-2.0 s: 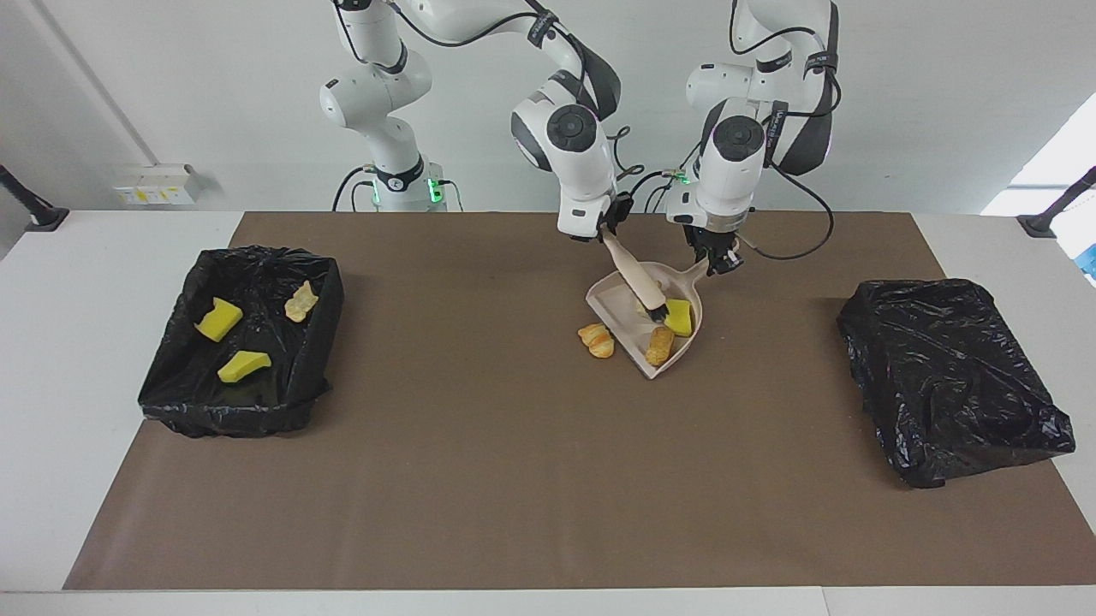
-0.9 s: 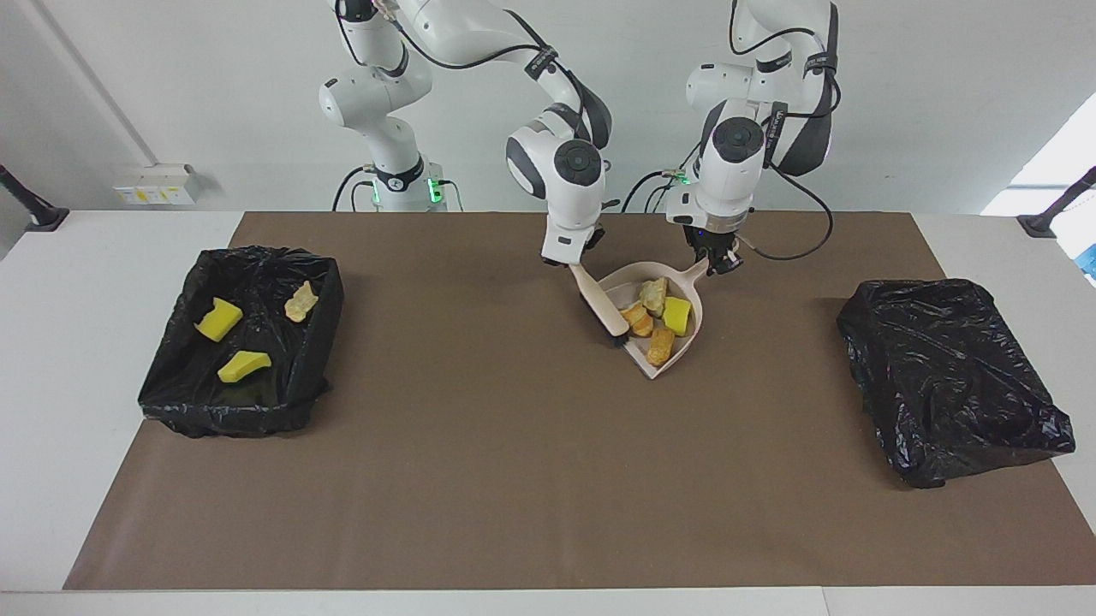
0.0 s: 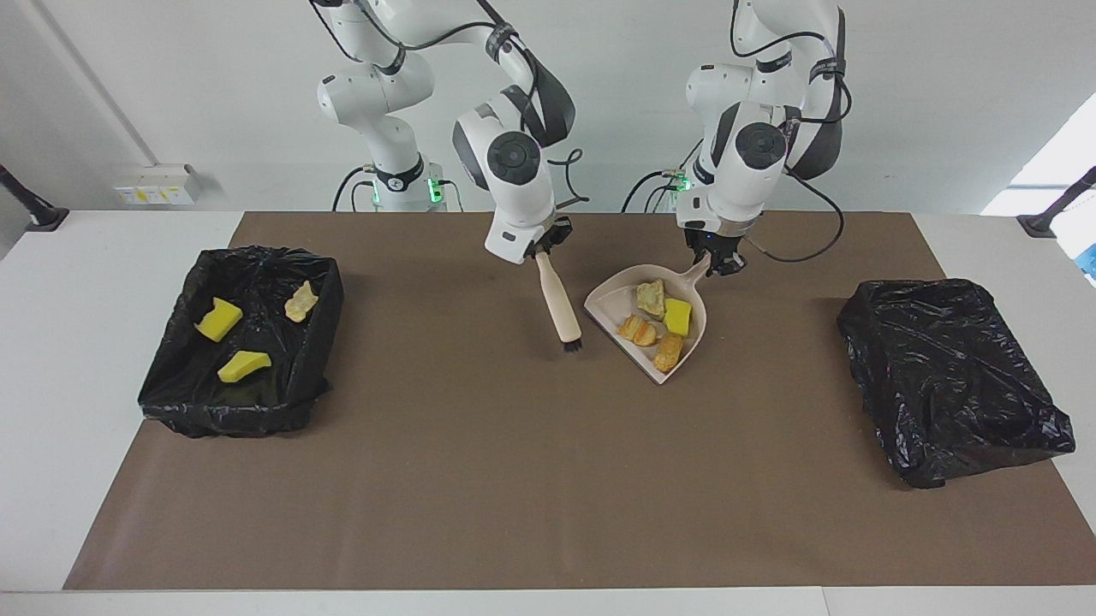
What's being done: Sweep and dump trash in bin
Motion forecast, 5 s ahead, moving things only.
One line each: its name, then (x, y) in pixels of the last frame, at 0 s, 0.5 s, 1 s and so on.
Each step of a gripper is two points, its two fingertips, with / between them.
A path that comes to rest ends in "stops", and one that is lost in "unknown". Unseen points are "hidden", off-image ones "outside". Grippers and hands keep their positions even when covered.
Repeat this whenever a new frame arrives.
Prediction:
beige hand brush: (557, 298) (551, 252) (580, 248) (602, 250) stops
beige dustpan: (651, 317) (663, 327) (688, 347) (755, 377) (824, 366) (894, 346) (948, 321) (1013, 315) (1037, 333) (1059, 338) (1064, 341)
small striped croissant: (639, 330) (652, 345) (681, 369) (748, 401) (809, 382) (869, 352) (915, 321) (979, 314) (982, 336) (911, 325) (902, 323)
golden brown nugget: (668, 352) (690, 364) (727, 383) (804, 414) (870, 407) (931, 386) (974, 359) (1036, 350) (1032, 371) (941, 396) (930, 399)
yellow sponge piece: (676, 317) (690, 325) (714, 342) (779, 370) (853, 363) (924, 346) (979, 326) (1053, 319) (1062, 338) (1013, 350) (995, 347)
pale bread chunk: (651, 298) (659, 310) (678, 330) (739, 359) (811, 346) (883, 324) (942, 303) (1013, 298) (1016, 315) (915, 354) (902, 359)
robot's left gripper: (698, 265)/(708, 274) (705, 270)/(717, 279) (712, 280)/(727, 287) (769, 309)/(787, 315) (865, 296)/(884, 304) (934, 285)/(952, 297) (1016, 269)/(1033, 281) outside outside outside outside
robot's right gripper: (534, 255)/(545, 251) (533, 208)/(546, 207) (565, 208)/(576, 207) (590, 218)/(601, 218) (577, 212)/(603, 212) (527, 223)/(574, 216) (481, 236)/(530, 220) (392, 251)/(447, 233) (290, 256)/(351, 247) (222, 241)/(283, 239) (238, 229)/(300, 226)

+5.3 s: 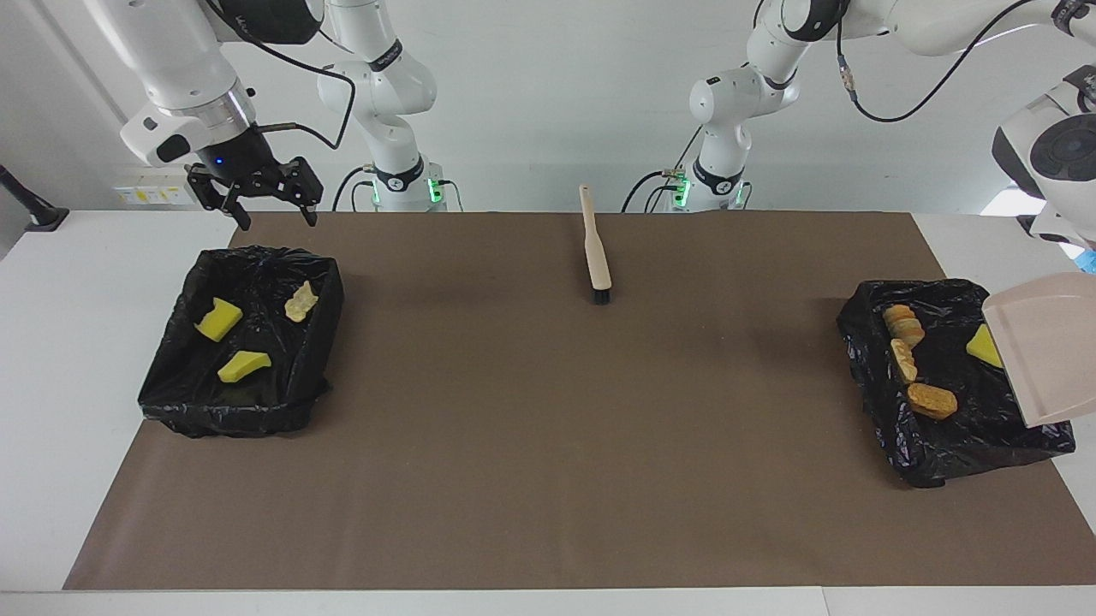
beige dustpan: (1065, 342) (993, 364) (927, 383) (802, 369) (674, 386) (616, 398) (598, 400) stops
robot's left gripper: outside (1089, 270)/outside (961, 291)/(986, 298) (803, 281)/(823, 285) (669, 307)/(687, 309) (612, 334)/(628, 337) (601, 332)/(616, 335) (596, 334)/(611, 336) (600, 336)/(646, 341) (699, 321)/(748, 320) (788, 281)/(840, 282)

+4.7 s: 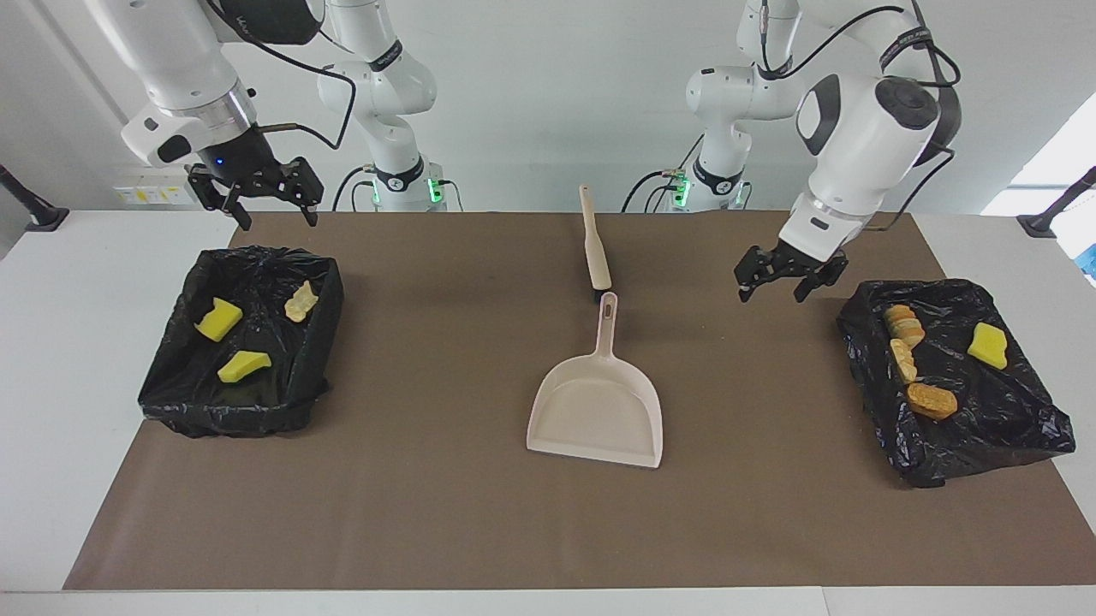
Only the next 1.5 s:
robot's left gripper: (745, 298)/(796, 298) (804, 266)/(856, 268) (831, 207)/(889, 208) (831, 208)/(889, 209)

